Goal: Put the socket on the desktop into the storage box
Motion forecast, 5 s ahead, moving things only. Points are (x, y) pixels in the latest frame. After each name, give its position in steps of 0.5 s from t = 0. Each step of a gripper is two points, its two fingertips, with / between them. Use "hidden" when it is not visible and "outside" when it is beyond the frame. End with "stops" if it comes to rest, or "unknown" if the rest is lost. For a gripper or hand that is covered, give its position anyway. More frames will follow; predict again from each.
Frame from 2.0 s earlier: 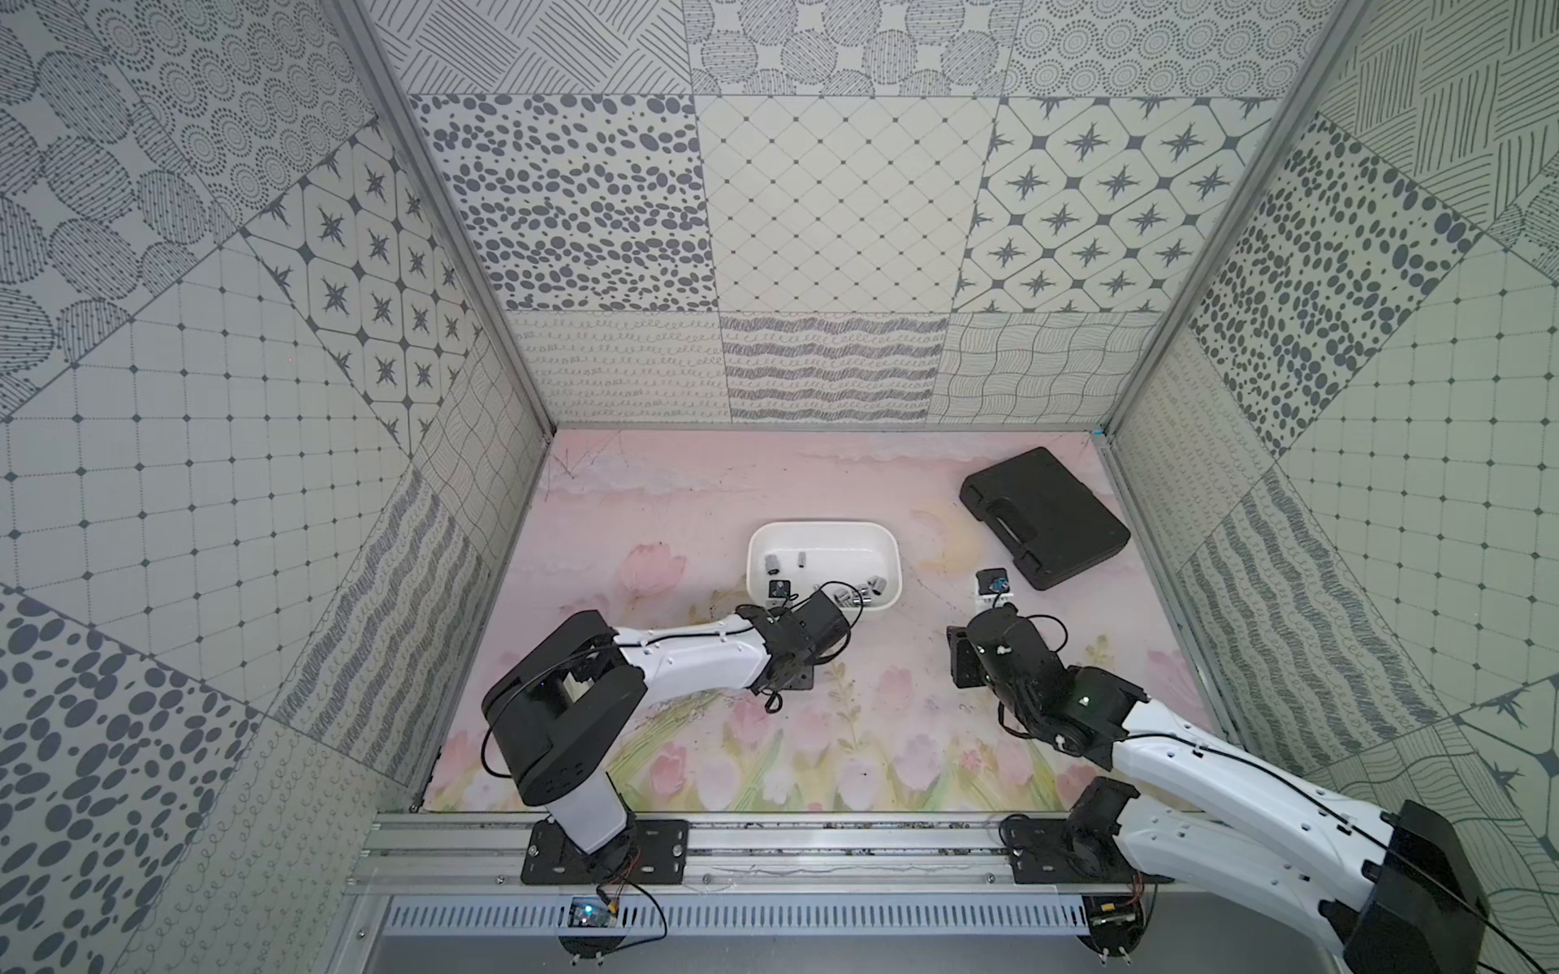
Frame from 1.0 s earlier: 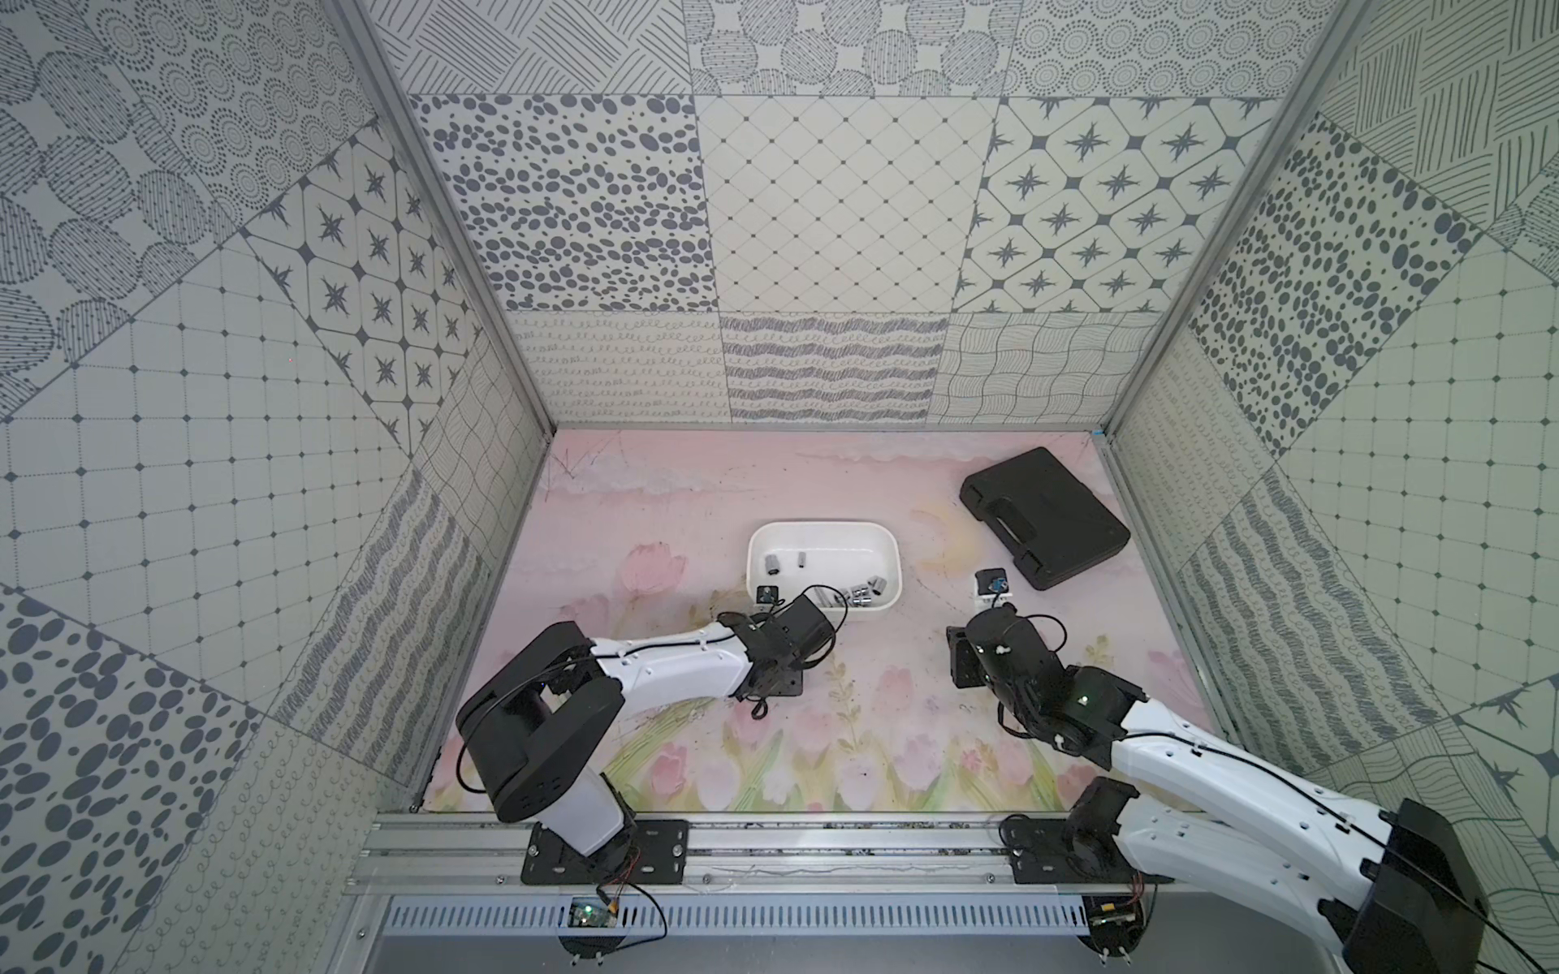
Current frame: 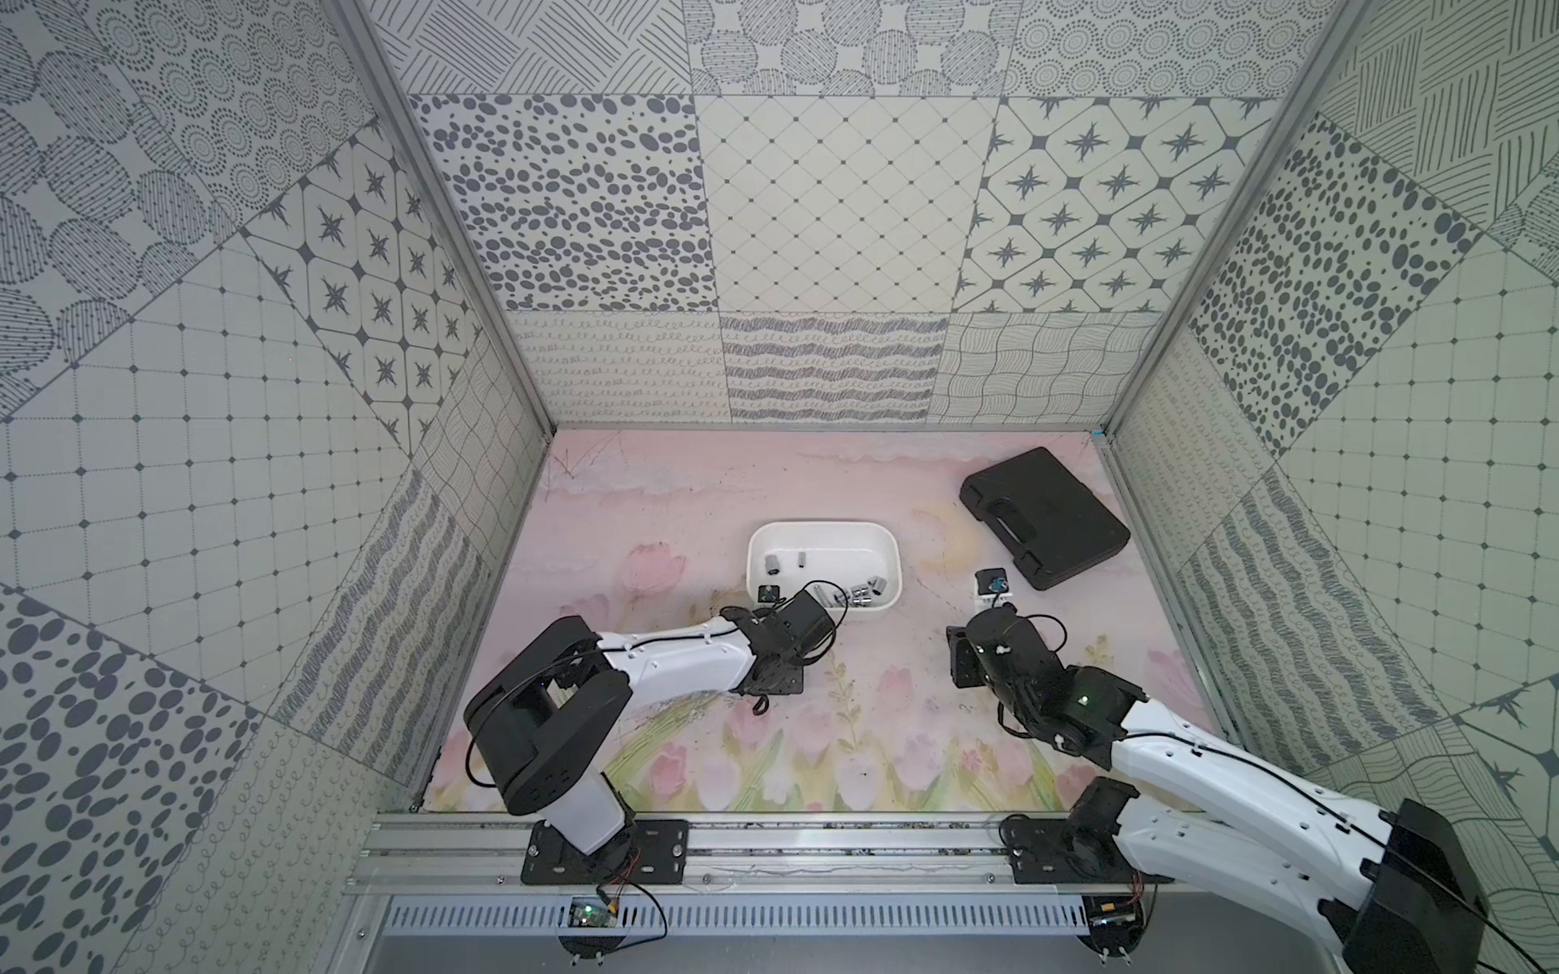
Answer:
left gripper: (784, 670)/(794, 677) (784, 670)/(792, 677) (789, 645)/(796, 653) (831, 585)/(839, 591) (824, 585)/(840, 594) (791, 615)/(812, 628) (738, 659)/(762, 677) (729, 663)/(753, 682) stops
right gripper: (950, 648)/(974, 633) (950, 648)/(974, 633) (950, 648)/(974, 633) (954, 646)/(979, 631) (952, 648)/(976, 633) (948, 648)/(972, 633) (882, 646)/(904, 629) (811, 658)/(831, 641) (789, 661)/(808, 645) stops

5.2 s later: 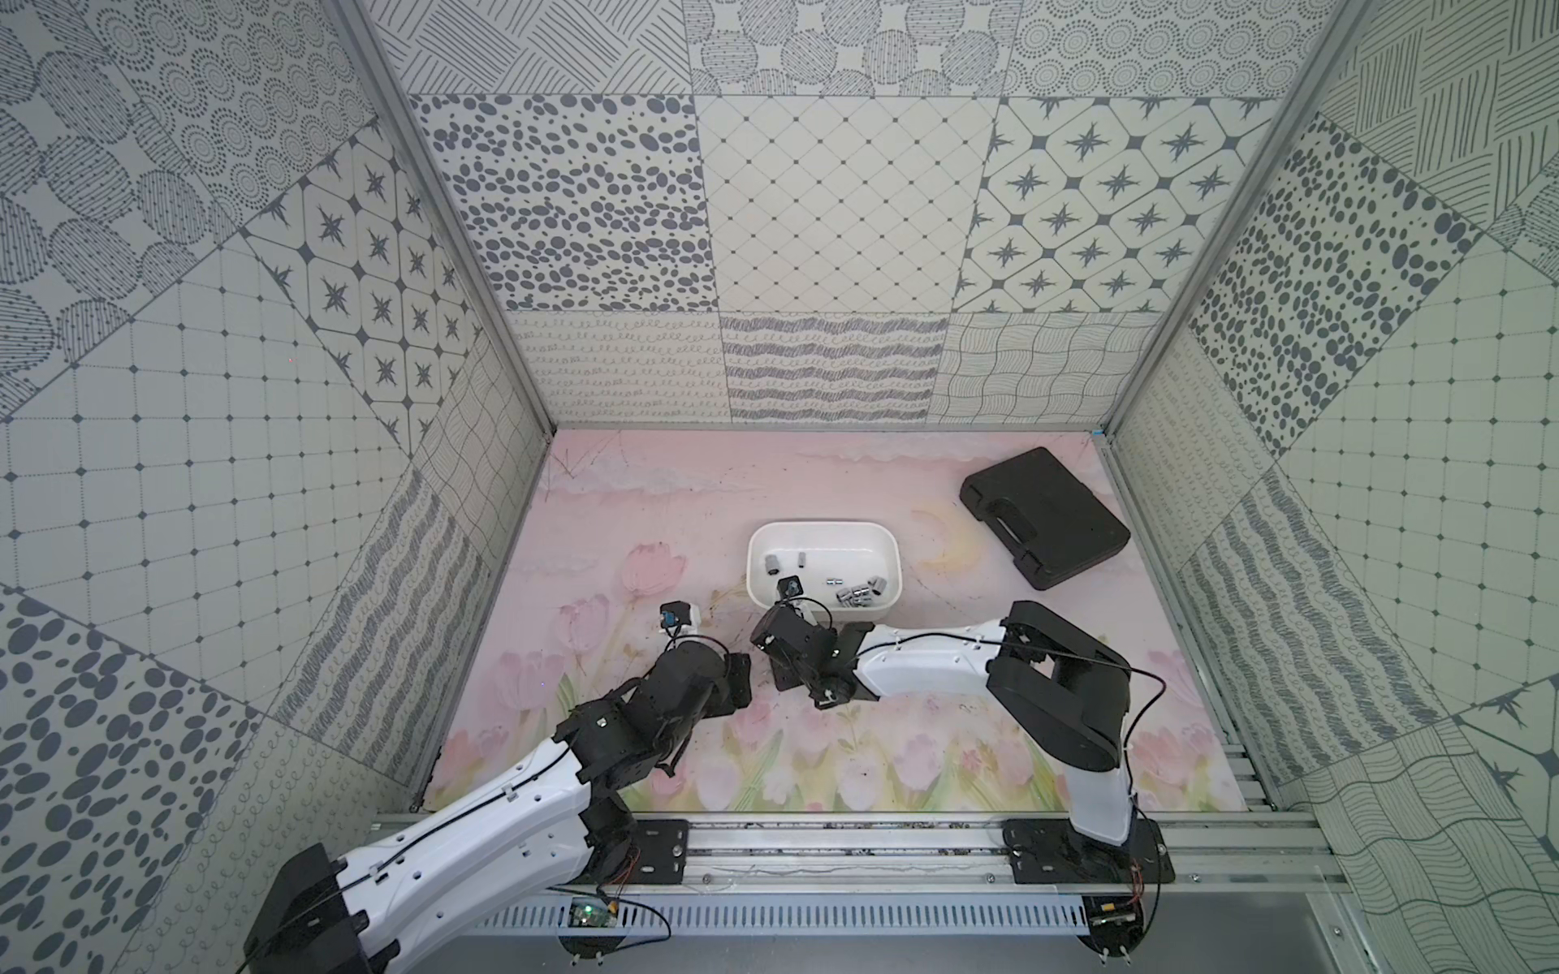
left gripper: (724, 660)/(748, 679) (724, 660)/(748, 679) (724, 660)/(748, 679) (724, 658)/(748, 677) (720, 652)/(749, 669) (713, 628)/(753, 635) (699, 572)/(758, 569) (661, 558)/(728, 555) (625, 562)/(696, 559) stops
right gripper: (784, 653)/(796, 643) (787, 650)/(796, 643) (786, 674)/(795, 667) (814, 615)/(823, 607) (825, 591)/(841, 581) (861, 570)/(894, 559) (946, 521)/(1005, 527) (984, 534)/(1051, 539) (1002, 552)/(1070, 555) stops

